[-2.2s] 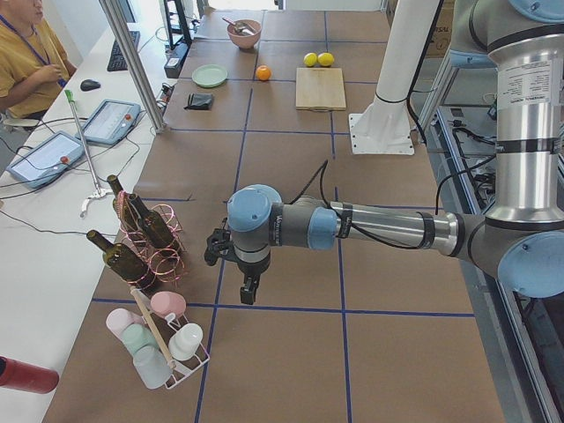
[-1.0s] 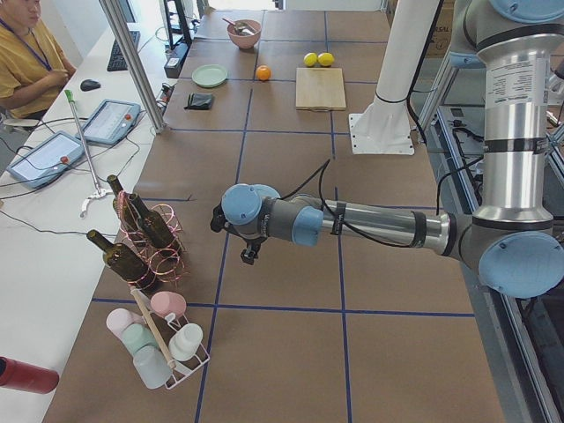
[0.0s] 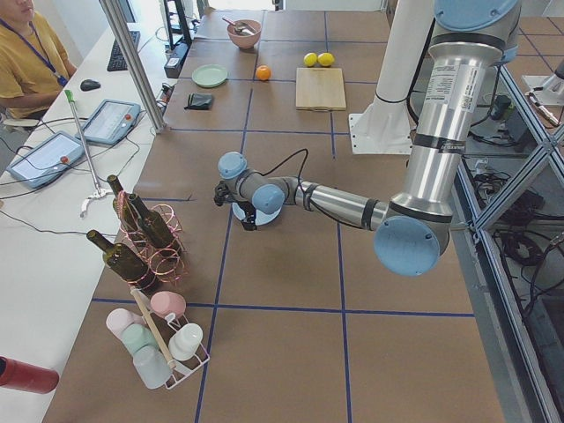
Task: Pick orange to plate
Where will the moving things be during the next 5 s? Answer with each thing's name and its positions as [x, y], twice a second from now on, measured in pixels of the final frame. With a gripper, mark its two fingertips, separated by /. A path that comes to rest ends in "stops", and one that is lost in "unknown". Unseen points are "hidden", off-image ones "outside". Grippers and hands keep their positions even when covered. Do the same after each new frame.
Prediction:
light blue plate: [256, 204] [256, 204] [259, 204] [262, 204] [263, 189] [264, 155] [264, 126] stops
robot's left gripper: [254, 228]/[260, 208] [256, 233]/[261, 215] [257, 233]/[261, 219] [259, 228]/[261, 221] [255, 206]/[255, 206] [259, 152]/[259, 151] [265, 140]/[265, 139] [266, 143]/[266, 140] [268, 151]/[268, 133] stops
robot's right gripper: [277, 10]/[274, 4] [277, 10]/[274, 5] [277, 11]/[274, 5] [277, 11]/[274, 5] [276, 12]/[273, 6] [276, 13]/[272, 7] [276, 13]/[273, 8] [276, 15]/[272, 10] [270, 39]/[267, 33] [261, 61]/[259, 54] [259, 69]/[259, 61]

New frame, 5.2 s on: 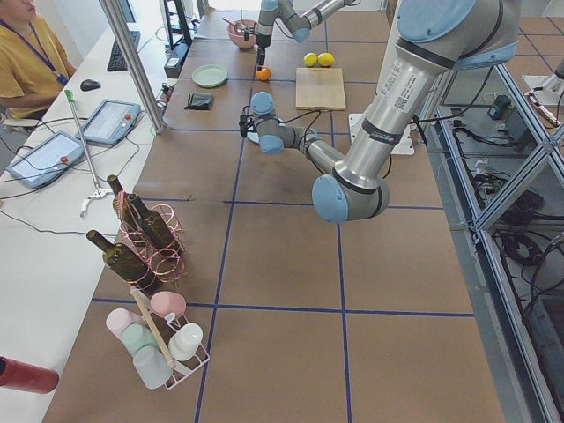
robot's right gripper: [260, 70]/[259, 63] [261, 71]/[260, 63] [263, 74]/[262, 65] [264, 77]/[263, 68] [264, 78]/[263, 70] [261, 80]/[261, 73] [263, 100]/[266, 95] [265, 117]/[270, 111] [262, 125]/[267, 118] stops

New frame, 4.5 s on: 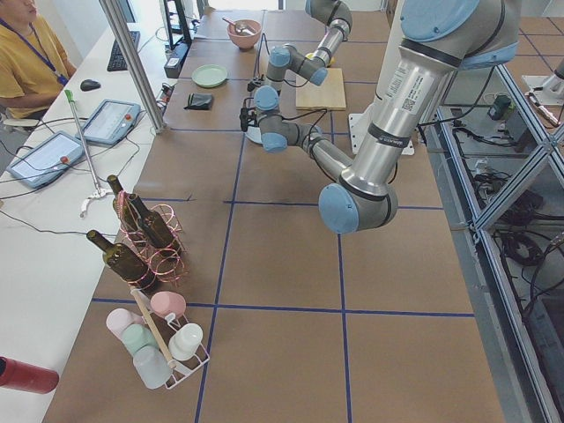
robot's left gripper: [269, 144]/[269, 124] [269, 145]/[269, 125] [269, 145]/[269, 125] [270, 147]/[270, 127] [267, 158]/[268, 137] [257, 193]/[266, 172] [244, 244]/[260, 222] [243, 278]/[257, 250] [256, 292]/[266, 261] [254, 295]/[264, 265] [250, 297]/[261, 267]
robot's right gripper: [261, 127]/[267, 119] [260, 128]/[266, 121] [260, 128]/[267, 119] [260, 115]/[267, 107] [262, 64]/[266, 59] [265, 28]/[265, 22] [274, 7]/outside [281, 3]/outside stops

